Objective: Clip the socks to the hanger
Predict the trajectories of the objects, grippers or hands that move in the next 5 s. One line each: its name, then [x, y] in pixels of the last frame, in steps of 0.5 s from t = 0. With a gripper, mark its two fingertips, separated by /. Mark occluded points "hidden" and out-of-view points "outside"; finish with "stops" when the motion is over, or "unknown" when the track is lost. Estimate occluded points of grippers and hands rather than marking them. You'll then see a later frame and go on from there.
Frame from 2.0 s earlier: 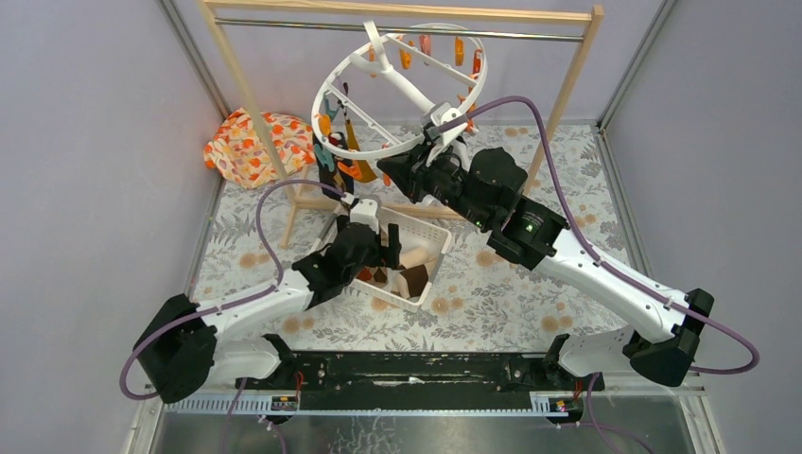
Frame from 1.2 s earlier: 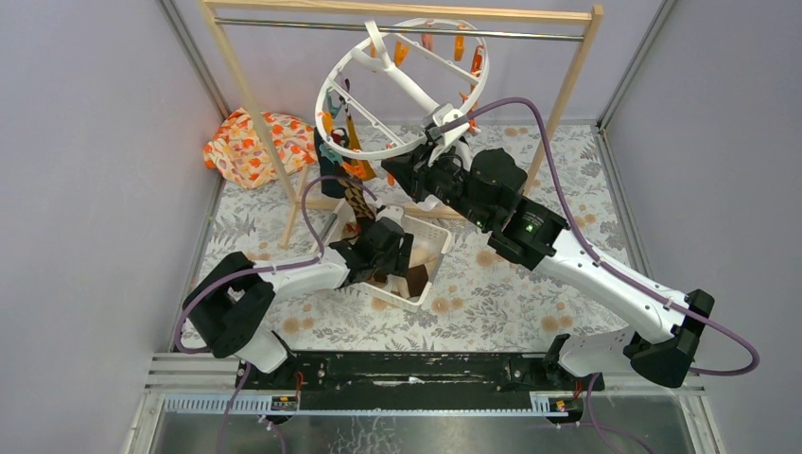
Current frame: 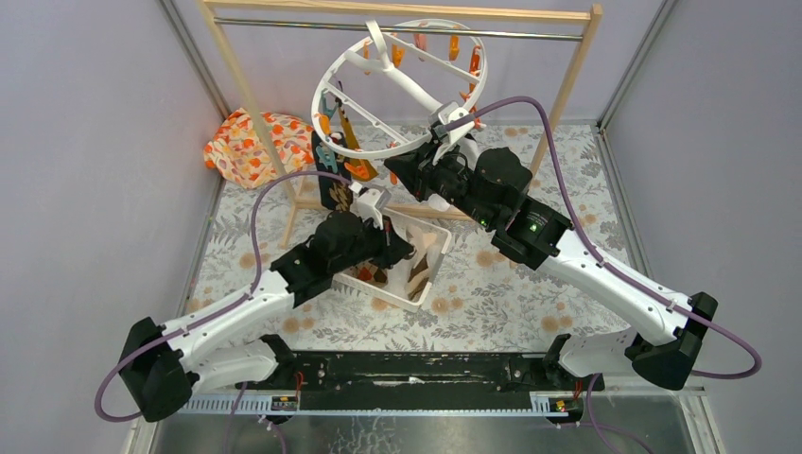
beige and brown striped sock: [415, 262] [419, 250] [427, 256] [426, 262] [406, 267] [401, 276] [404, 279] [409, 281] [408, 276] [410, 264] [432, 277]
left gripper: [411, 252]/[414, 247] [421, 230]/[422, 225] [425, 240]/[427, 235] [418, 250]/[419, 244] [390, 250]/[393, 243] [386, 275]/[406, 257] [409, 293]/[421, 257] [413, 297]/[427, 269] [409, 286]/[419, 275] [400, 273]/[405, 267] [424, 274]/[429, 267]

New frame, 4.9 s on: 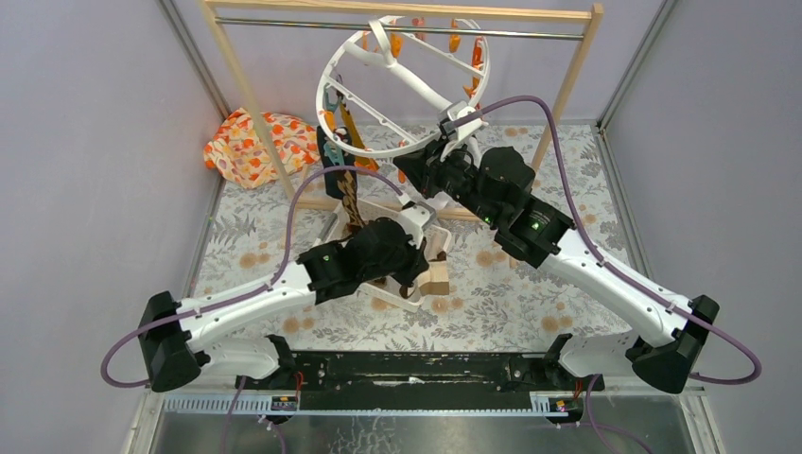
beige and brown striped sock: [431, 276] [437, 287] [430, 278] [419, 270] [399, 255] [387, 237] [387, 223] [387, 214] [385, 209] [388, 207] [390, 203]
left gripper: [422, 272]/[427, 266] [432, 283]/[439, 276] [421, 277]/[427, 269] [408, 273]/[413, 265] [389, 260]/[393, 254] [376, 243]/[378, 238] [375, 220]/[377, 215] [375, 211]/[377, 206] [375, 207]/[378, 202] [378, 204]/[380, 199] [380, 201]/[382, 196]

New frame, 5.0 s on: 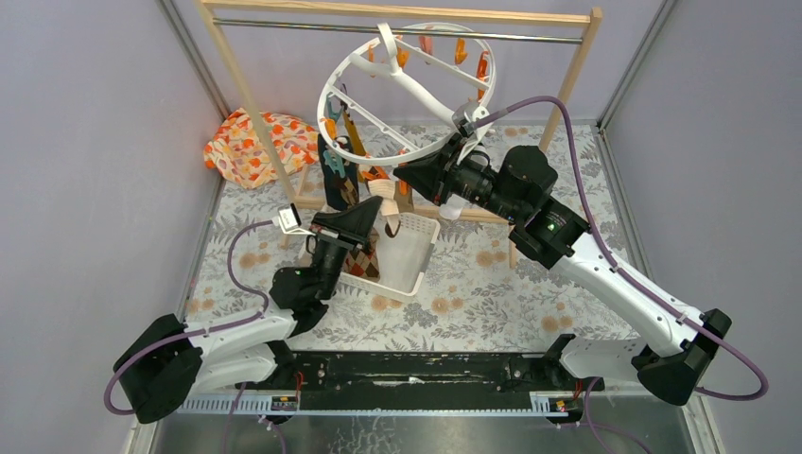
beige and brown striped sock: [390, 203] [392, 202] [389, 201] [390, 201] [390, 200] [391, 196] [410, 200] [401, 206] [414, 202] [398, 207] [390, 204]
white round clip hanger: [407, 94] [407, 93] [407, 93] [405, 92] [398, 87] stops
left gripper: [380, 201]/[382, 196] [383, 199]/[386, 194] [377, 198]/[380, 193] [381, 197]/[382, 192] [381, 197]/[381, 191] [379, 200]/[375, 189] [379, 233]/[387, 203] [395, 221]/[363, 207] [390, 196]/[356, 176] [399, 192]/[363, 172] [391, 192]/[358, 172]
right gripper: [393, 171]/[399, 176] [393, 171]/[399, 176] [393, 171]/[399, 176] [397, 169]/[397, 179] [411, 166]/[388, 194] [431, 174]/[407, 203] [454, 179]/[426, 205] [455, 181]/[426, 205] [453, 178]/[424, 203] [449, 172]/[419, 196] [452, 170]/[422, 193]

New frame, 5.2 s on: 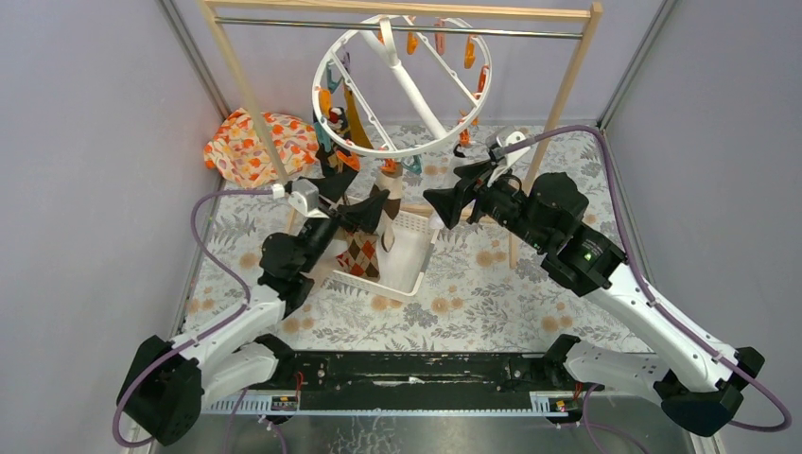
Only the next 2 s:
beige and brown striped sock: [387, 203] [373, 206] [363, 205] [358, 204] [356, 204]
left gripper: [388, 192]/[356, 172] [345, 235]/[347, 203] [344, 240]/[345, 210] stops
right gripper: [454, 169]/[424, 192] [459, 200]/[465, 232] [487, 221]/[492, 243] [497, 227]/[503, 245] [497, 225]/[504, 243]

